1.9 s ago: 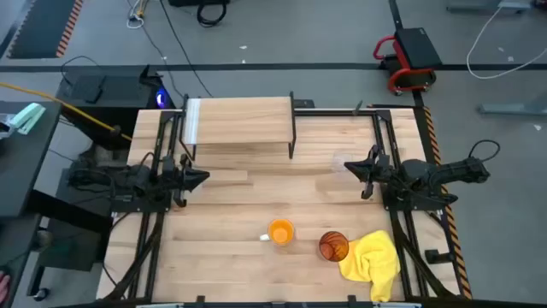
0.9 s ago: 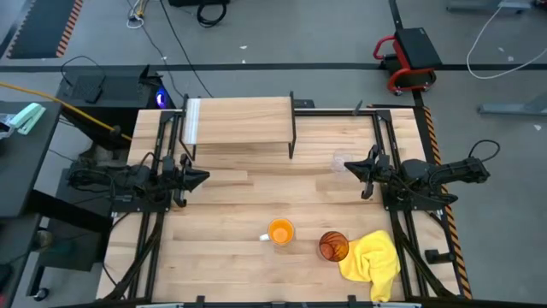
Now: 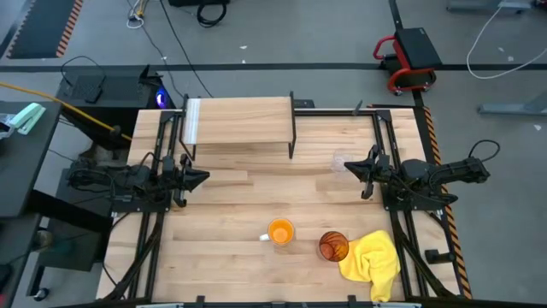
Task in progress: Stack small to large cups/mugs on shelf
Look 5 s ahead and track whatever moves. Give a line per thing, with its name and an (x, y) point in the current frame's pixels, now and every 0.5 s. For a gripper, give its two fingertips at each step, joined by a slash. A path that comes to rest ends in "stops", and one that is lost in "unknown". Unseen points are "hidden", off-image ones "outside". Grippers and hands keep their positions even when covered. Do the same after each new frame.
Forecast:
robot's left gripper: (209, 174)/(209, 175) (209, 174)/(209, 175) (206, 171)/(206, 172) (196, 161)/(196, 161) (194, 154)/(193, 155) (196, 155)/(195, 156) (200, 158)/(199, 159) (201, 161)/(200, 163) stops
robot's right gripper: (344, 164)/(344, 163) (344, 164)/(344, 163) (345, 162)/(345, 161) (361, 145)/(360, 145) (389, 127)/(388, 127) (369, 133)/(369, 132) (370, 156)/(371, 155) (353, 153)/(358, 152) (347, 155)/(353, 153) stops

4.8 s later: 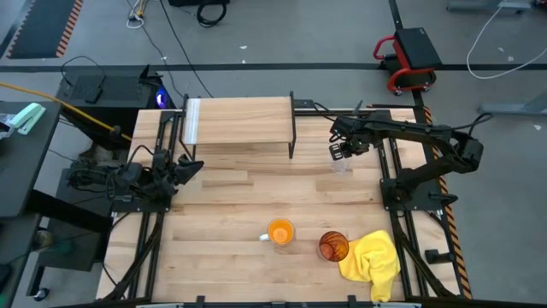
clear plastic cup: (341, 163) (339, 162) (336, 160) (325, 147) (304, 128) (283, 119) (277, 116) (275, 114) (275, 117) stops
robot's left gripper: (204, 163)/(203, 165) (204, 163)/(203, 165) (204, 161)/(203, 163) (203, 157)/(203, 159) (203, 157)/(203, 159) (197, 146)/(197, 147) (215, 122)/(216, 123) (248, 114)/(248, 115) (261, 118)/(261, 118) stops
robot's right gripper: (346, 154)/(352, 152) (346, 156)/(348, 156) (343, 156)/(343, 156) (336, 137)/(336, 137) (310, 115)/(310, 115) (289, 111)/(289, 111) (285, 105)/(285, 105) (284, 104)/(284, 104) (285, 105)/(285, 105) (285, 109)/(285, 109) (284, 110)/(284, 110)

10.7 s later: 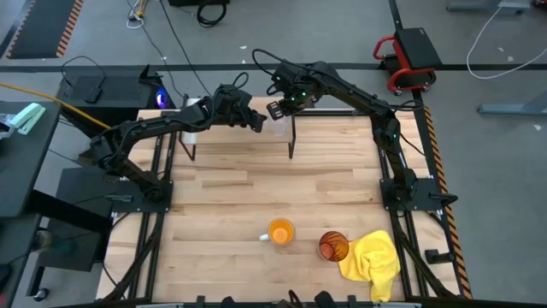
robot's left gripper: (266, 117)/(267, 117) (266, 117)/(267, 117) (265, 117)/(266, 118) (264, 119)/(265, 120) (265, 121)/(266, 122) (265, 121)/(266, 121) (264, 117)/(265, 117) (263, 115)/(264, 116) (263, 116)/(264, 116) (263, 119)/(264, 120) (252, 133)/(253, 133)
robot's right gripper: (283, 114)/(286, 113) (282, 113)/(286, 111) (292, 100)/(296, 97) (305, 109)/(306, 108) (299, 118)/(299, 118) (286, 121)/(286, 121) (283, 123)/(283, 123) (283, 119)/(283, 119) (285, 121)/(285, 121) (287, 124)/(287, 124) (317, 130)/(317, 130)

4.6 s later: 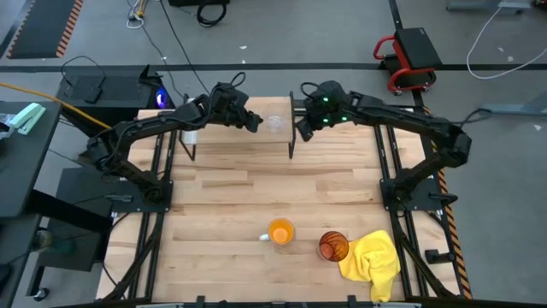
robot's left gripper: (262, 120)/(263, 120) (251, 147)/(252, 147) (254, 187)/(255, 188) (264, 209)/(265, 209) (260, 225)/(260, 226) (269, 226)/(269, 227) (271, 217)/(271, 217) stops
robot's right gripper: (294, 126)/(294, 126) (326, 136)/(326, 135) (340, 157)/(341, 156) (342, 176)/(342, 175) (329, 197)/(329, 197) (326, 207)/(326, 207) (323, 206)/(323, 205) (309, 204)/(309, 204) (299, 225)/(299, 225) (300, 243)/(300, 243) (295, 237)/(295, 237)

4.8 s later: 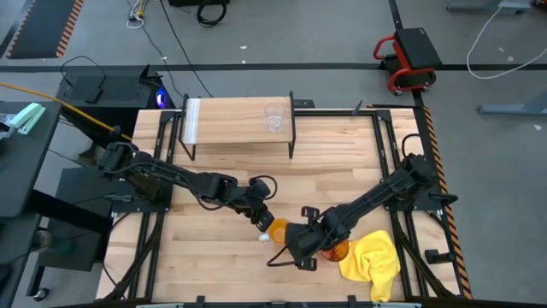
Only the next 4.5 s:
white mug with orange interior: (279, 232) (279, 232) (279, 232) (279, 232) (278, 232) (275, 230) (271, 227) stops
robot's left gripper: (271, 215)/(271, 215) (264, 217)/(264, 217) (262, 219)/(263, 219) (262, 218)/(262, 219) (261, 225)/(261, 225) (261, 224)/(262, 225) (262, 222)/(262, 223) (263, 219)/(263, 220) (269, 212)/(270, 212) (261, 192)/(261, 193)
robot's right gripper: (298, 242)/(298, 242) (294, 236)/(294, 236) (300, 231)/(300, 231) (298, 234)/(298, 234) (297, 236)/(297, 236) (287, 227)/(287, 227) (280, 218)/(280, 218) (284, 213)/(284, 213) (291, 206)/(292, 205) (302, 187)/(303, 186)

